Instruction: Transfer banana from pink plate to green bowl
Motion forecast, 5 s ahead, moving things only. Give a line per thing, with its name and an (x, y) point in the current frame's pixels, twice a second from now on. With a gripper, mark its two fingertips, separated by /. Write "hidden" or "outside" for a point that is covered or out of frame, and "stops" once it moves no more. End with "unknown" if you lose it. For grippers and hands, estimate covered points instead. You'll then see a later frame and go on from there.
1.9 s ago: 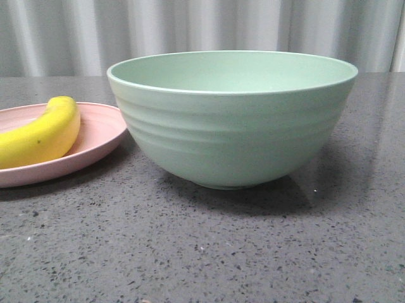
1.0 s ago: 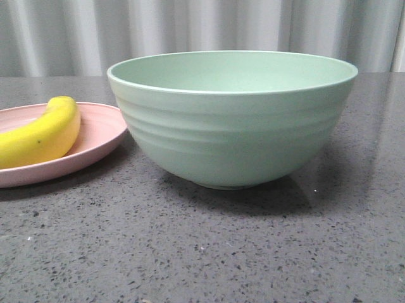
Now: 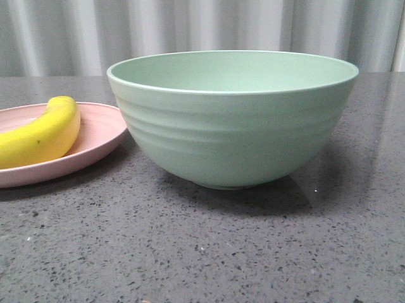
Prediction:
left gripper: outside outside outside outside outside outside outside outside outside (51, 130)/(9, 124) (51, 141)/(15, 132)

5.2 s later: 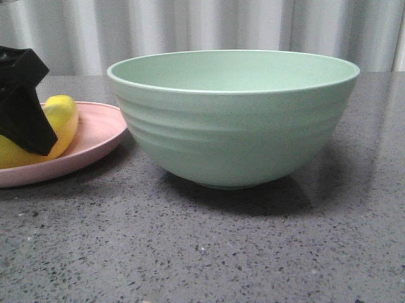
yellow banana: (18, 141) (23, 60) (52, 11) (104, 11) (112, 10) (124, 14) (192, 43) (266, 82) (227, 96) stops
left gripper: (52, 148)/(19, 138) (69, 64)/(33, 59) (105, 10)/(69, 9) (162, 5)/(126, 5) (171, 3)/(135, 3) (171, 4)/(135, 4) outside outside outside outside outside
right gripper: outside outside outside outside (213, 3)/(204, 0) (205, 7)/(195, 0) outside (295, 15)/(283, 0) outside outside outside

